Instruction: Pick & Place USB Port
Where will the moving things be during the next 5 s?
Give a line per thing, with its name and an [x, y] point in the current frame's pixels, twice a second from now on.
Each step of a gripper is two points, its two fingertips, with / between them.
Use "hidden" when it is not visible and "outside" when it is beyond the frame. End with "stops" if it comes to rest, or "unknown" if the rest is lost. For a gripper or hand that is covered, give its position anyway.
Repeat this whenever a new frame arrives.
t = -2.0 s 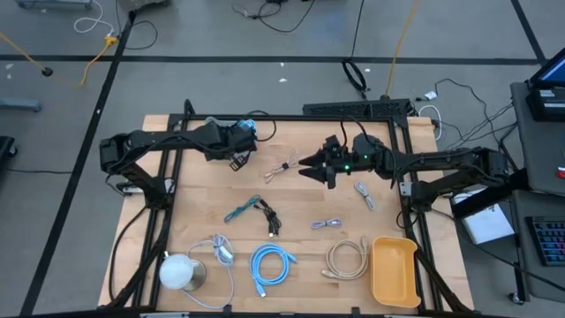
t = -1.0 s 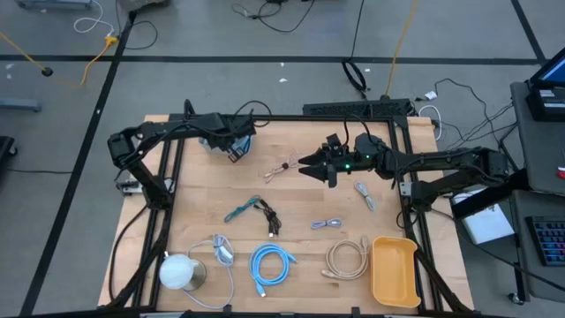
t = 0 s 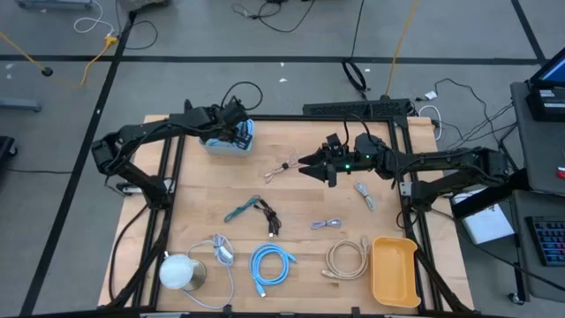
robot's left gripper: [232, 133]/[232, 133] [224, 135]/[229, 139] [226, 135]/[231, 140] [221, 136]/[229, 145] [221, 134]/[229, 143] [223, 136]/[225, 138] [231, 134]/[232, 135] [239, 125]/[240, 125] [237, 126]/[238, 127] [243, 128]/[246, 129] [240, 129]/[251, 134]

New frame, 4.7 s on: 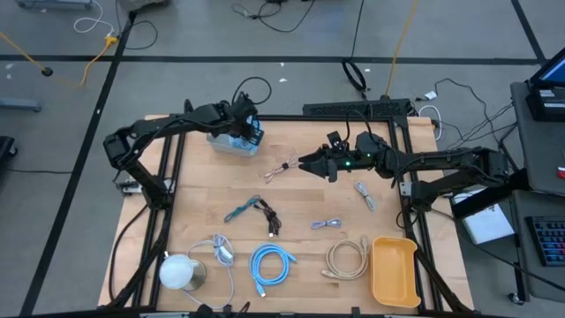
robot's left gripper: [244, 128]/[250, 131] [239, 127]/[252, 133] [249, 99]/[262, 105] [240, 109]/[250, 115] [241, 113]/[251, 119] [240, 116]/[250, 123] [242, 120]/[252, 128] stops
robot's right gripper: [299, 165]/[298, 160] [299, 165]/[298, 160] [300, 175]/[298, 166] [304, 174]/[305, 160] [298, 177]/[298, 163] [294, 160]/[295, 147] [294, 167]/[296, 156] [293, 177]/[294, 166] [289, 172]/[288, 168] [291, 165]/[291, 156] [295, 174]/[295, 164]

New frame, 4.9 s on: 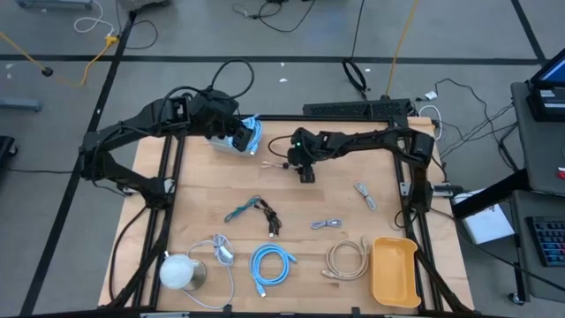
pink USB cable: [283, 165] [297, 168] hidden hidden hidden hidden [370, 261] [381, 276] stops
robot's left gripper: [242, 124]/[252, 131] [243, 124]/[253, 132] [243, 125]/[254, 133] [244, 127]/[254, 135] [245, 135]/[253, 145] [243, 147]/[251, 159] [244, 152]/[250, 165] stops
robot's right gripper: [295, 172]/[294, 161] [295, 174]/[295, 169] [297, 168]/[297, 167] [325, 167]/[325, 166] [344, 193]/[344, 193] [370, 233]/[370, 233] [381, 271]/[381, 271] [395, 287]/[395, 287] [381, 290]/[383, 289] [376, 282]/[385, 278] [373, 230]/[383, 227]

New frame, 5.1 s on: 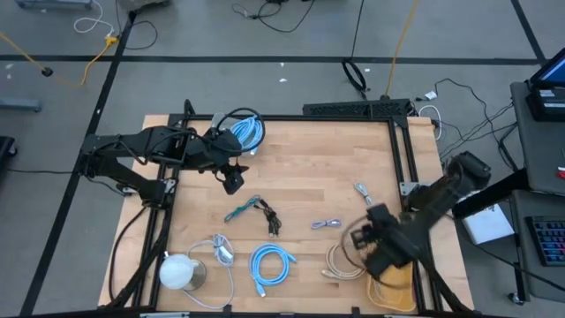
purple USB cable: [326, 223] [326, 223] [326, 223] [326, 223] [326, 223] [325, 223] [334, 218] [348, 212] hidden hidden hidden
robot's left gripper: [241, 155]/[249, 168] [239, 158]/[246, 171] [230, 172]/[234, 186] [230, 172]/[234, 187] [230, 174]/[234, 188] [229, 173]/[234, 187] [228, 170]/[233, 184] [228, 168]/[233, 182] stops
robot's right gripper: [369, 222]/[378, 219] [341, 210]/[349, 205] [322, 236]/[325, 230] [327, 228]/[329, 221] [331, 228]/[331, 219] [329, 234]/[328, 224] [322, 217]/[322, 216] [367, 224]/[368, 224] [376, 268]/[377, 268] [398, 275]/[400, 275] [397, 281]/[398, 280]

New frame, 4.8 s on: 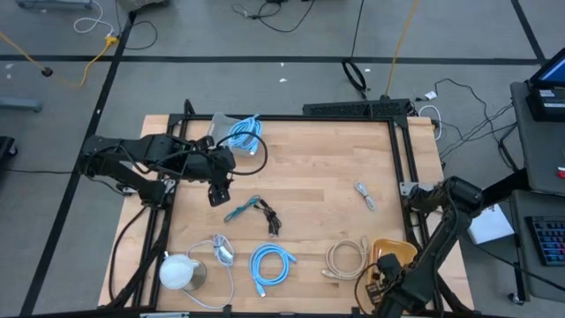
robot's left gripper: [228, 165]/[233, 180] [228, 165]/[233, 180] [228, 164]/[233, 179] [228, 165]/[233, 180] [240, 173]/[246, 186] [224, 191]/[231, 204] [222, 195]/[229, 208] [219, 218]/[225, 232] [214, 240]/[219, 256] [212, 245]/[216, 261] [212, 244]/[217, 260]
robot's right gripper: [397, 284]/[398, 283] [394, 279]/[397, 278] [384, 274]/[392, 272] [375, 223]/[383, 221] [320, 215]/[323, 208] [308, 236]/[309, 229] [279, 252]/[280, 246] [276, 254]/[278, 247] [278, 267]/[281, 261] [276, 250]/[277, 246] [294, 246]/[298, 233]

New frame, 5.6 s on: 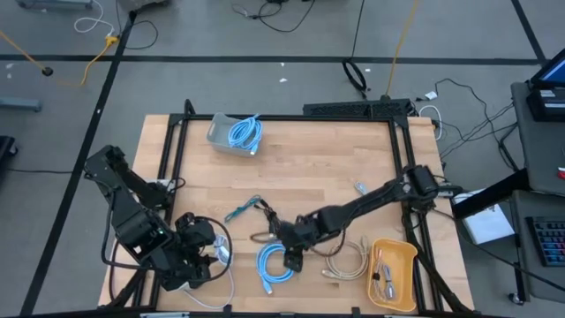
coiled light blue cable: [276, 264] [276, 264] [275, 268] [274, 269] [271, 267] [269, 241] [272, 208] [274, 209] [258, 192] [242, 175] [230, 161]
robot's left gripper: [212, 244]/[217, 260] [210, 247]/[215, 263] [210, 247]/[215, 263] [208, 249]/[213, 265] [206, 250]/[211, 266] [207, 241]/[214, 256] [242, 223]/[250, 230] [255, 193]/[259, 198] [268, 203]/[270, 208] [263, 190]/[264, 191] [228, 155]/[229, 155]
robot's right gripper: [285, 259]/[289, 246] [288, 255]/[291, 245] [282, 256]/[286, 247] [278, 259]/[281, 252] [281, 256]/[281, 255] [271, 227]/[272, 226] [287, 192]/[288, 191] [285, 194]/[285, 192] [282, 188]/[282, 186] [278, 187]/[281, 180] [291, 188]/[293, 181]

